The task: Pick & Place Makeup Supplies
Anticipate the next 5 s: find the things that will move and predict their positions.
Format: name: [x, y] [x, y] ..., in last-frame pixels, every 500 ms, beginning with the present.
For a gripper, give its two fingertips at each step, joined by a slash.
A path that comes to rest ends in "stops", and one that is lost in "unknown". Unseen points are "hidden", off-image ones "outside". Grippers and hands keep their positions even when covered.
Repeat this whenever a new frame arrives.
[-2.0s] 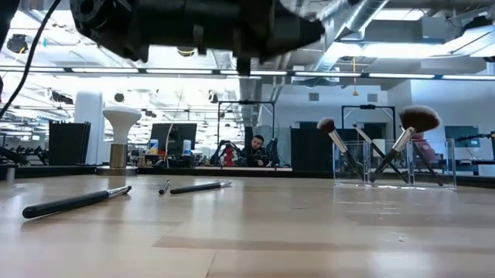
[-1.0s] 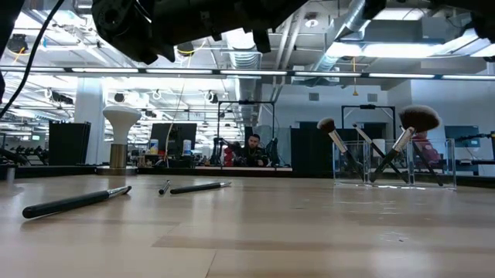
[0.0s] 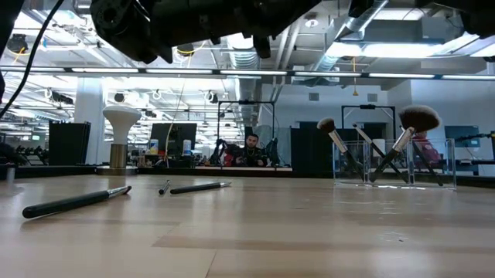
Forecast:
black makeup brush with wide silver ferrule: hidden [332, 48] [379, 94] [392, 133] [387, 147] [386, 154] stops
small black makeup brush: [164, 188] [164, 188] [164, 188] [164, 188] [164, 188] [164, 188] [164, 188] [164, 188] [155, 187] [137, 186] [114, 186]
slim black makeup brush: [200, 188] [200, 188] [200, 188] [200, 188] [200, 188] [200, 188] [200, 188] [200, 188] [203, 187] [207, 187] [212, 188]
robot's left gripper: outside [306, 43]/[314, 34] [307, 47]/[316, 38] [313, 59]/[320, 48] [287, 131]/[295, 125] [234, 151]/[242, 151] [192, 177]/[199, 177] [201, 177]/[209, 177] [200, 195]/[207, 197] [227, 185]/[227, 185] [230, 184]/[230, 184]
robot's right gripper: outside [333, 18]/[333, 19] [372, 81]/[373, 81] [379, 114]/[380, 115] [380, 132]/[382, 132] [364, 81]/[368, 85] [361, 59]/[363, 66] [356, 53]/[359, 61] [356, 53]/[358, 61] [333, 45]/[335, 52] [297, 74]/[297, 80]

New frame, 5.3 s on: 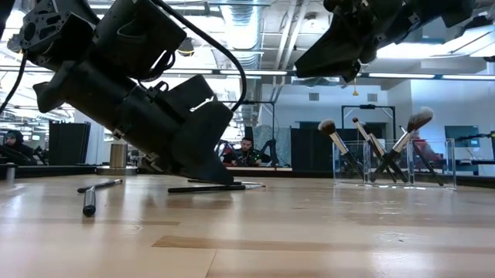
slim black makeup brush: [216, 188] [213, 188] [221, 188] [221, 188] [222, 189] [221, 180] [213, 118] [209, 58] [211, 42] [209, 34] [206, 30]
robot's left gripper: [231, 183]/[232, 183] [230, 182]/[237, 182] [231, 206]/[232, 206] [246, 194]/[248, 194] [244, 195]/[246, 196] [243, 186]/[243, 187] [249, 122]/[249, 122] [234, 46]/[234, 46] [238, 32]/[238, 31] [235, 26]/[236, 25] [232, 22]/[233, 21]
robot's right gripper: [296, 68]/[296, 74] [295, 69]/[296, 76] [295, 70]/[295, 76] [294, 71]/[295, 77] [295, 72]/[294, 79] [284, 146]/[283, 151] [253, 147]/[257, 155] [243, 32]/[240, 50] [240, 22]/[237, 37] [239, 29]/[238, 35] [241, 24]/[240, 26]

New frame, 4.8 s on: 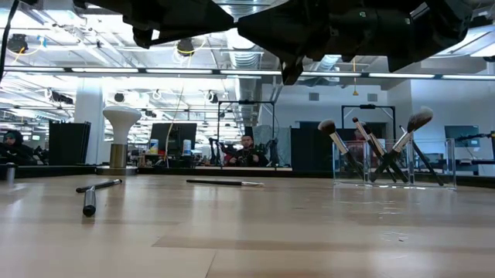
slim black makeup brush: [205, 30] [207, 31] [207, 31] [208, 41] [298, 56] [387, 71] [432, 104] [442, 131] [437, 140] [432, 143] [431, 145]
robot's left gripper: [231, 23]/[231, 22] [233, 23]/[233, 22] [233, 24]/[233, 23] [236, 36]/[240, 32] [225, 38]/[235, 33] [223, 38]/[233, 34] [225, 43]/[235, 39] stops
robot's right gripper: [240, 27]/[239, 31] [241, 16]/[240, 20] [240, 17]/[240, 20] [241, 24]/[240, 25] [272, 53]/[272, 53] [380, 53]/[380, 54] [437, 77]/[437, 77] [431, 110]/[433, 110] [415, 107]/[420, 109] [409, 105]/[414, 108] [397, 99]/[402, 103]

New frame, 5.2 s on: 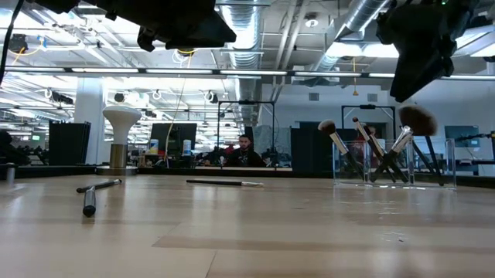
robot's left gripper: [225, 42]/[235, 38] [225, 42]/[235, 38] [225, 42]/[235, 38] [225, 42]/[235, 38] [225, 42]/[235, 38] [225, 42]/[235, 38] [226, 22]/[235, 16] [233, 49]/[238, 43] [226, 148]/[228, 149] [217, 166]/[218, 168] [220, 195]/[220, 196]
robot's right gripper: [393, 97]/[397, 101] [392, 96]/[396, 101] [382, 89]/[386, 95] [375, 84]/[379, 91] [336, 49]/[337, 61] [299, 109]/[302, 119] [295, 79]/[295, 91] [303, 54]/[303, 63] [296, 79]/[297, 88] [307, 78]/[308, 87] [303, 80]/[304, 89]

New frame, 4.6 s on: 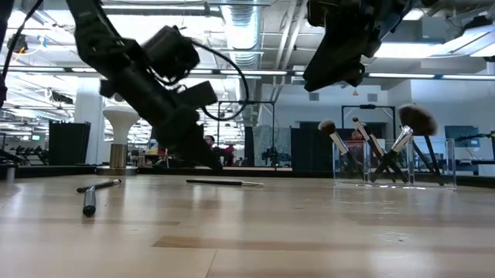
thin black brush with pale bristles: [225, 183] [223, 183] [221, 183] [224, 183] [226, 184] [223, 173] [220, 163] [219, 158] [220, 161] [255, 138] [313, 97]
robot's left gripper: [219, 168]/[220, 170] [220, 197]/[220, 199] [214, 199]/[214, 199] [222, 204]/[224, 206] [221, 201]/[221, 201] [222, 169]/[222, 169] [226, 159]/[226, 159] [226, 159]/[226, 159] [226, 159]/[226, 159] stops
robot's right gripper: [305, 79]/[306, 88] [304, 80]/[305, 89] [285, 98]/[287, 105] [260, 119]/[263, 125] [261, 117]/[263, 123] [256, 144]/[257, 143] [258, 172]/[260, 169] [252, 165]/[253, 162] [253, 164]/[253, 164] [288, 154]/[288, 154] [346, 78]/[345, 77]

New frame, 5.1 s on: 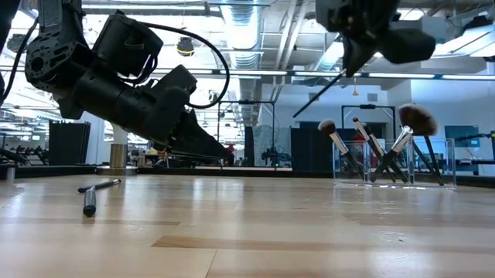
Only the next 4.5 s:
thick black makeup brush: [90, 202] [90, 202] [90, 202] [90, 202] [90, 202] [90, 202] [107, 195] [150, 178] [194, 161] [209, 158]
thin black brush with pale bristles: [325, 89] [349, 108] [364, 136] [360, 151] stops
robot's left gripper: [226, 157]/[228, 156] [224, 159]/[226, 158] [224, 159]/[226, 158] [224, 160]/[226, 158] [228, 114]/[222, 106] [106, 165]/[84, 163] [99, 208]/[78, 211] [164, 160]/[162, 160] [201, 151]/[200, 151] [197, 164]/[196, 164]
robot's right gripper: [347, 75]/[347, 74] [380, 97]/[380, 97] [382, 108]/[380, 107] [373, 113]/[367, 108] [344, 76]/[338, 76] [325, 28]/[317, 32] [290, 2]/[286, 10] [280, 14]/[277, 21] [286, 69]/[286, 74] [228, 152]/[230, 149]

